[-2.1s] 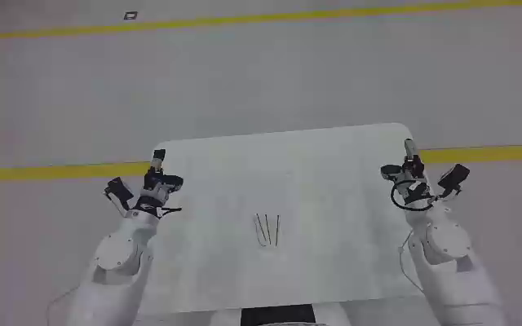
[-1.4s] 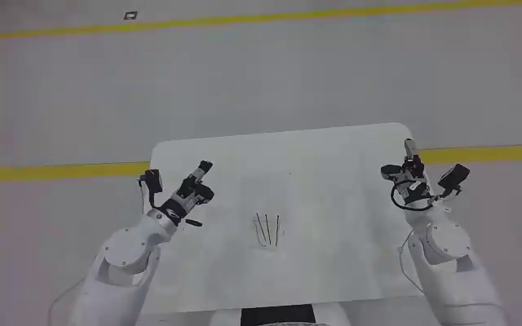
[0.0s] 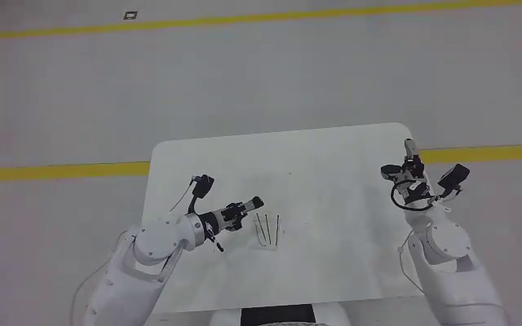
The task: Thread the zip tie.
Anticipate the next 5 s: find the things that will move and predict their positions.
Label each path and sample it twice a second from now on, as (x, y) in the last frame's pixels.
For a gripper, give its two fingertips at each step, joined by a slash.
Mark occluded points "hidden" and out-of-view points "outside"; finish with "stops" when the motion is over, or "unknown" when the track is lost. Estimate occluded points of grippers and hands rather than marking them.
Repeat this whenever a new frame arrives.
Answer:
robot's left gripper: (237, 218)/(260, 200) (237, 226)/(268, 215) (244, 225)/(277, 218) (245, 225)/(280, 220) (240, 223)/(277, 224) (226, 225)/(269, 232) (231, 223)/(274, 232) (233, 222)/(275, 229) (239, 219)/(281, 226) (239, 219)/(281, 226) (243, 223)/(284, 232)

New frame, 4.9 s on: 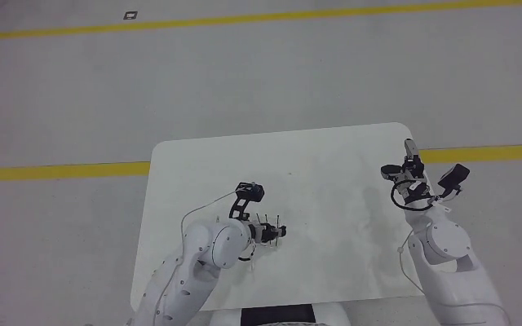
robot's left gripper: (243, 221)/(286, 231) (258, 226)/(271, 229) (258, 230)/(265, 231) (254, 229)/(263, 231) (256, 230)/(263, 231) (257, 228)/(264, 229) (257, 226)/(265, 227) (258, 226)/(265, 227) (262, 226)/(270, 227) stops

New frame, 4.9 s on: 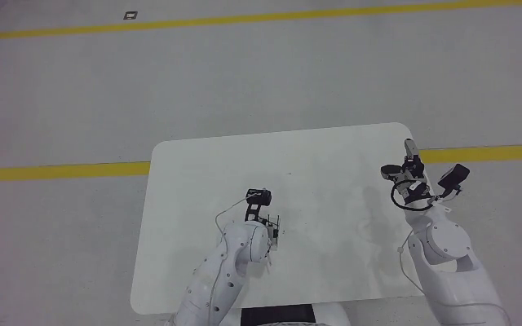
black zip tie: (269, 229) (269, 229) (262, 230) (254, 233) (246, 233) (235, 236) (223, 238) stops
robot's left gripper: (265, 227)/(270, 228) (267, 227)/(268, 227) (261, 228)/(261, 228) (251, 231)/(251, 231) (250, 231)/(251, 231) (238, 235)/(238, 235) (226, 237)/(227, 237) stops
robot's right gripper: (410, 138)/(387, 167) (410, 138)/(387, 167) (410, 138)/(387, 167) (410, 138)/(387, 167) (410, 138)/(387, 167) (410, 138)/(387, 167) (410, 138)/(387, 167) (364, 139)/(351, 170) (302, 164)/(309, 191) (277, 179)/(295, 201) (251, 193)/(276, 209)

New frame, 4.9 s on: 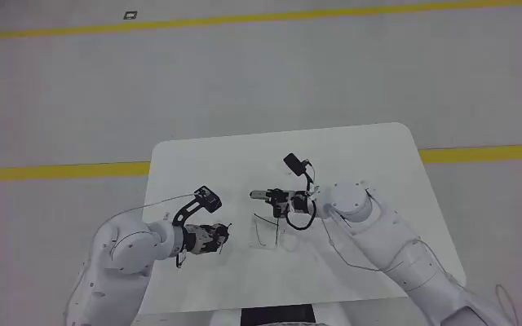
black zip tie: (223, 238) (224, 238) (225, 238) (225, 238) (225, 238) (225, 238) (225, 238) (225, 238) (226, 238) (228, 235) (236, 226)
robot's left gripper: (226, 237)/(227, 237) (226, 237)/(227, 238) (227, 238)/(227, 238) (227, 238)/(227, 238) (227, 238)/(227, 238) (227, 238)/(227, 238) (227, 238)/(227, 238) (227, 238)/(227, 238) (227, 238)/(227, 238) (226, 236)/(229, 240) (210, 223)/(238, 256)
robot's right gripper: (251, 193)/(276, 209) (247, 204)/(268, 222) (242, 211)/(264, 230) (235, 220)/(258, 237) (234, 220)/(254, 235) (238, 228)/(239, 229) (233, 225)/(236, 227) (230, 226)/(233, 228) (231, 228)/(231, 229) (233, 224)/(234, 224) (243, 215)/(244, 215)

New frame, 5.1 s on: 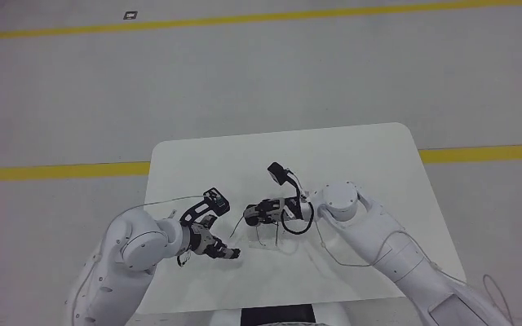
black zip tie: (238, 224) (238, 214) (236, 205) (231, 202) (226, 207) (222, 211) (222, 211) (221, 213) (221, 213) (222, 215) (223, 218)
robot's left gripper: (210, 222)/(238, 256) (207, 217)/(226, 228) (211, 218)/(218, 221) (218, 222)/(201, 212) (219, 220)/(195, 207) (225, 222)/(192, 205) (225, 222)/(192, 205) (233, 225)/(202, 208) (233, 225)/(202, 208) (231, 222)/(204, 206) (229, 225)/(206, 209)
robot's right gripper: (243, 215)/(244, 215) (247, 206)/(248, 206) (246, 201)/(246, 202) (239, 195)/(239, 195) (233, 199)/(232, 200) (227, 207)/(227, 208) (227, 207)/(227, 208) (226, 209)/(226, 209) (226, 209)/(226, 209) (226, 211)/(226, 211) (229, 220)/(229, 220)

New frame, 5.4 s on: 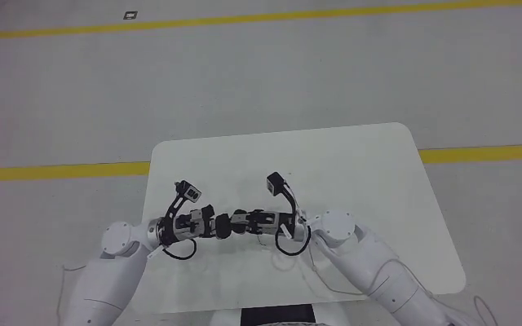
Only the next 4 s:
black zip tie: (223, 220) (226, 220) (228, 221) (228, 221) (226, 223) (226, 226) (221, 230) (218, 233) (218, 234)
robot's left gripper: (232, 226)/(210, 210) (233, 227)/(218, 213) (235, 225)/(228, 217) (233, 223)/(231, 220) (232, 223)/(232, 223) (232, 228)/(232, 228) (227, 229)/(227, 229) (225, 235)/(225, 235) (225, 235)/(225, 235)
robot's right gripper: (230, 219)/(230, 219) (234, 218)/(234, 218) (237, 216)/(237, 216) (236, 218)/(236, 218) (236, 216)/(237, 218) (242, 218)/(246, 235) (247, 214)/(249, 234) (249, 216)/(251, 236) (236, 218)/(240, 236)

